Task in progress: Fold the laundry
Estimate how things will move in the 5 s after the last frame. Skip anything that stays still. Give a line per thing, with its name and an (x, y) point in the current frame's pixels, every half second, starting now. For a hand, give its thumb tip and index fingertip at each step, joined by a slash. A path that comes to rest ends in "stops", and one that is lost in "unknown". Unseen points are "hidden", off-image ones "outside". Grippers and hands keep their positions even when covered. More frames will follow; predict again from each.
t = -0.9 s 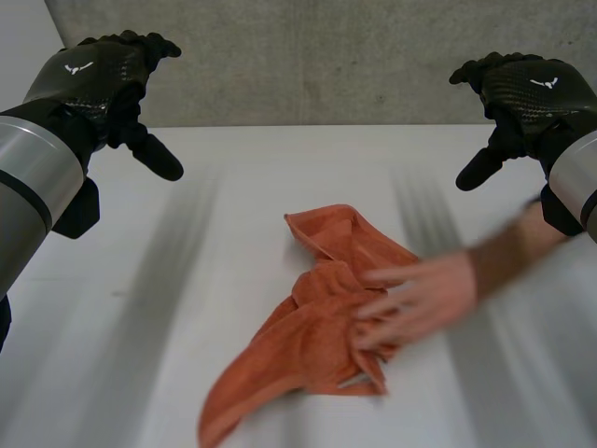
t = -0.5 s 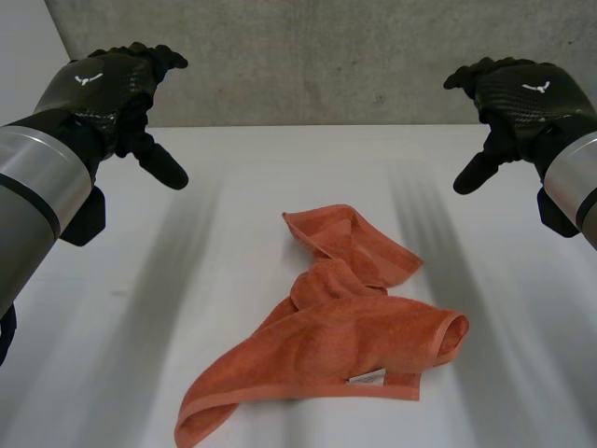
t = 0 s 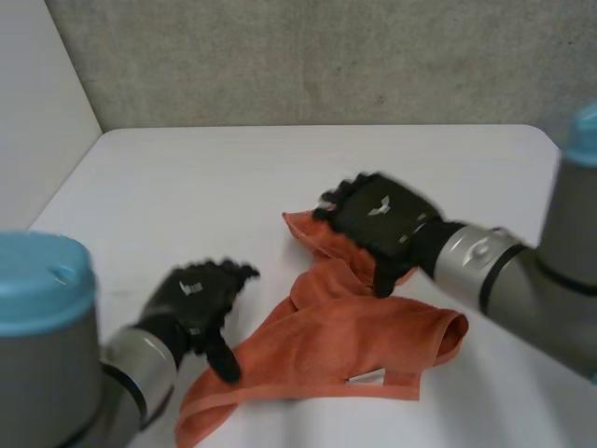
orange towel: (328, 327) (338, 245) (315, 261) (332, 269) (307, 243) (290, 222) (297, 200) (297, 141) (353, 250) (353, 257) (353, 263)
left robot hand: (232, 376)/(257, 273) (236, 297)/(242, 261) (181, 177)/(186, 149) (173, 127)/(183, 94) (138, 61)/(151, 42) (121, 6)/(137, 0) (162, 0)/(177, 0) (152, 48)/(170, 43) (179, 246)/(197, 217) (172, 273)/(189, 238) (165, 299)/(181, 258)
right robot hand: (382, 293)/(314, 215) (341, 203)/(326, 178) (403, 311)/(361, 246) (403, 256)/(373, 174) (396, 167)/(380, 120) (376, 126)/(368, 104) (343, 204)/(322, 175) (428, 91)/(416, 63) (439, 280)/(415, 249) (444, 284)/(421, 243) (449, 289)/(427, 236)

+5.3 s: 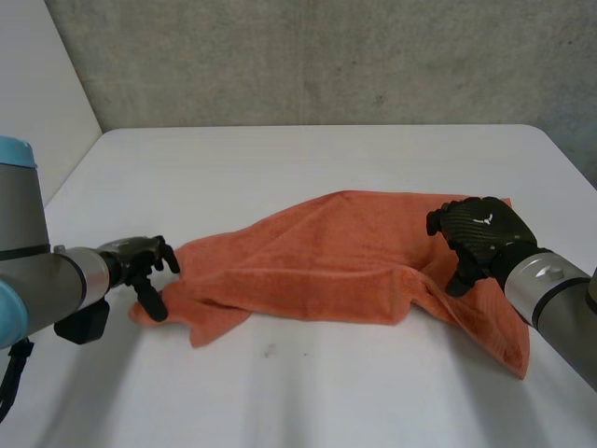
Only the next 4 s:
orange towel: (353, 267) (357, 265) (355, 266) (353, 268) (353, 268) (353, 268) (353, 268) (348, 259) (343, 250)
left robot hand: (160, 315)/(176, 271) (162, 289)/(173, 265) (162, 283)/(174, 257) (167, 306)/(183, 260) (172, 312)/(188, 262) (178, 305)/(191, 264) (182, 296)/(190, 270) (190, 244)/(195, 224) (197, 195)/(201, 175)
right robot hand: (452, 291)/(431, 232) (477, 279)/(458, 220) (480, 289)/(458, 228) (473, 304)/(450, 242) (472, 309)/(448, 248) (471, 316)/(447, 255) (473, 318)/(448, 258) (460, 331)/(438, 267) (446, 345)/(427, 278)

